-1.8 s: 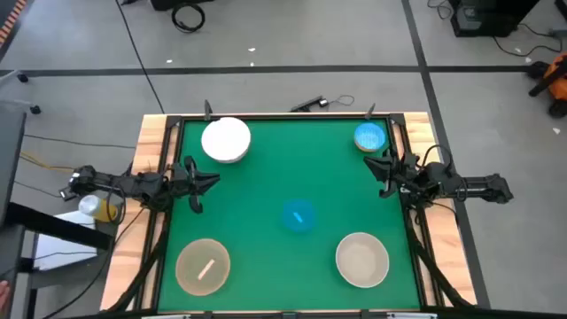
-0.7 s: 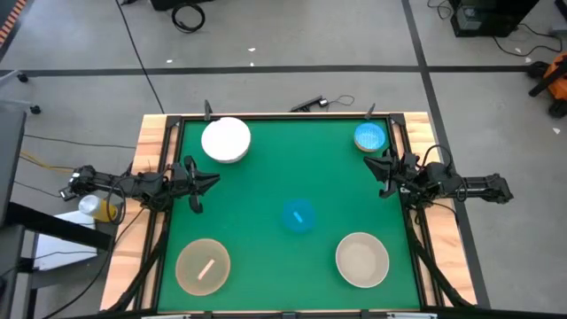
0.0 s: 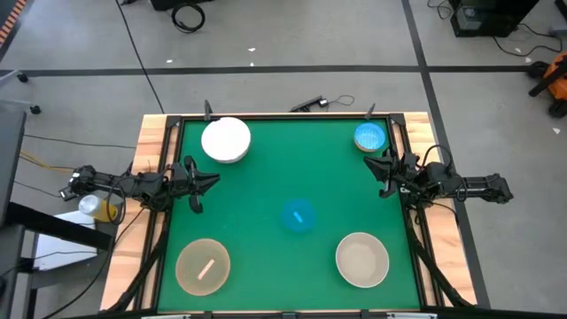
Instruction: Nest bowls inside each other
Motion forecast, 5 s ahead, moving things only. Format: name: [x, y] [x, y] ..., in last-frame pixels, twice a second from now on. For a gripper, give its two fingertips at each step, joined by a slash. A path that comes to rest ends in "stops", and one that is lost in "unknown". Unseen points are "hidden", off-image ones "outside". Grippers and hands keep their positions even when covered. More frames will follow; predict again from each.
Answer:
robot's left gripper: [220, 176]/[220, 178] [220, 176]/[220, 178] [219, 174]/[219, 177] [221, 174]/[222, 176] [227, 181]/[227, 184] [219, 206]/[218, 209] [223, 220]/[223, 227] [217, 229]/[216, 242] [215, 228]/[216, 240] [214, 226]/[216, 238] [208, 229]/[211, 240]
robot's right gripper: [364, 159]/[364, 157] [364, 159]/[364, 157] [368, 156]/[368, 155] [350, 175]/[350, 174] [330, 203]/[330, 198] [299, 203]/[302, 194] [289, 193]/[292, 183] [280, 195]/[284, 186] [244, 219]/[247, 208] [223, 237]/[225, 224] [215, 249]/[217, 235]

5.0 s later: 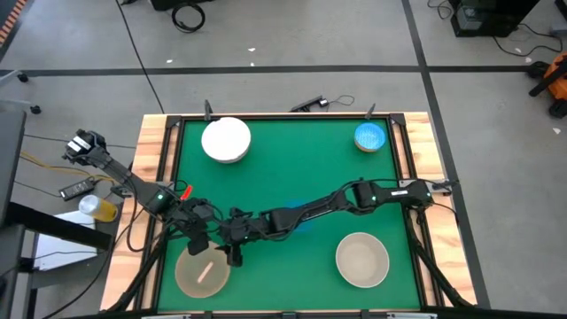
translucent orange bowl: [202, 269] [210, 265] [218, 261] [221, 230] [223, 181] [225, 143] [226, 132] [225, 138] stops
robot's left gripper: [208, 229]/[211, 240] [209, 227]/[212, 238] [209, 229]/[211, 239] [227, 212]/[229, 222] [218, 209]/[221, 220] [218, 215]/[221, 225] [219, 215]/[222, 225] [219, 214]/[222, 223] [220, 211]/[224, 221] stops
robot's right gripper: [215, 249]/[217, 235] [227, 250]/[226, 236] [222, 251]/[222, 243] [225, 224]/[226, 223] [232, 164]/[232, 163] [236, 110]/[237, 109] [242, 117]/[245, 114] [244, 133]/[251, 125] [262, 148]/[266, 138] [288, 190]/[292, 179] [334, 213]/[339, 202]

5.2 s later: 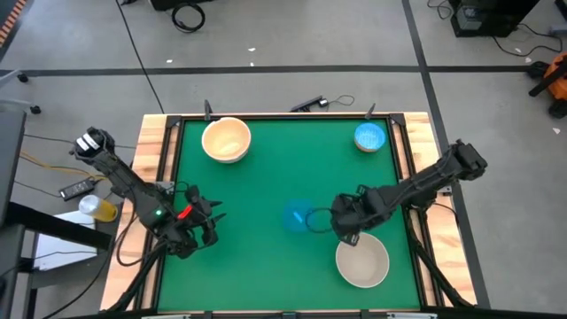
beige bowl: [362, 260] [362, 260] [343, 253] [301, 208] [259, 163] [225, 128] [226, 133] [226, 135] stops
robot's left gripper: [223, 203]/[227, 213] [224, 200]/[229, 210] [226, 201]/[230, 211] [231, 196]/[236, 206] [233, 196]/[239, 204] [233, 198]/[238, 206] [232, 200]/[237, 208] [231, 199]/[237, 208] [230, 199]/[236, 207] [229, 205]/[234, 213] [230, 200]/[236, 208]
robot's right gripper: [347, 223]/[352, 212] [362, 242]/[365, 232] [344, 232]/[345, 231] [287, 197]/[287, 196] [257, 125]/[258, 125] [238, 116]/[239, 116] [241, 122]/[244, 121] [242, 124]/[248, 122] [258, 141]/[262, 135] [316, 150]/[322, 144] [349, 145]/[356, 141]

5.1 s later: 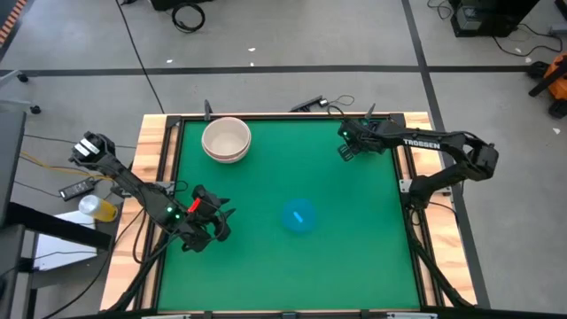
small blue patterned bowl: [369, 137] [370, 137] [336, 134] [263, 128] [230, 130] [223, 139] stops
translucent blue bowl: [299, 215] [299, 215] [299, 215] [299, 215] [299, 215] [299, 215] [299, 215] [299, 215] [299, 215] [285, 204] [263, 183]
robot's left gripper: [231, 200]/[236, 209] [230, 201]/[236, 210] [223, 201]/[228, 210] [222, 195]/[227, 204] [221, 196]/[226, 204] [221, 195]/[226, 204] [220, 199]/[225, 207] [225, 202]/[230, 211] [238, 196]/[243, 205] stops
robot's right gripper: [352, 144]/[359, 139] [356, 146]/[361, 143] [327, 146]/[328, 145] [259, 144]/[259, 143] [227, 146]/[227, 145] [225, 146]/[229, 136] [258, 168]/[261, 156] [293, 212]/[295, 200] [301, 204]/[304, 193] [298, 196]/[298, 196] [256, 134]/[256, 134]

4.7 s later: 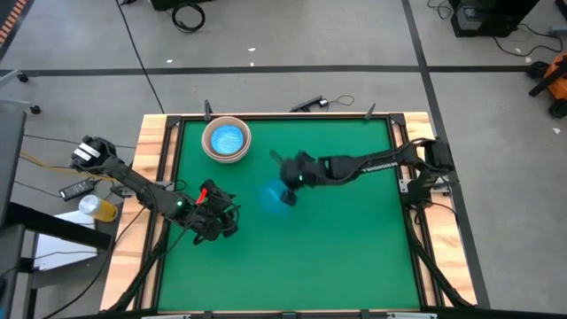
translucent blue bowl: [276, 197] [255, 173] [234, 149] [226, 140] stops
robot's left gripper: [237, 196]/[242, 205] [237, 194]/[242, 203] [234, 195]/[240, 203] [233, 194]/[238, 202] [226, 198]/[231, 205] [242, 185]/[245, 193] [228, 180]/[228, 180] [227, 177]/[227, 177] [221, 167]/[221, 167] [222, 174]/[222, 174] [219, 176]/[219, 176]
robot's right gripper: [281, 182]/[282, 181] [245, 124]/[245, 123] [234, 129]/[235, 128] [245, 137]/[251, 130] [282, 190]/[284, 182] [328, 202]/[326, 196] [349, 188]/[349, 187] [354, 182]/[354, 182] [351, 175]/[351, 175] [349, 181]/[349, 181] [352, 183]/[352, 183]

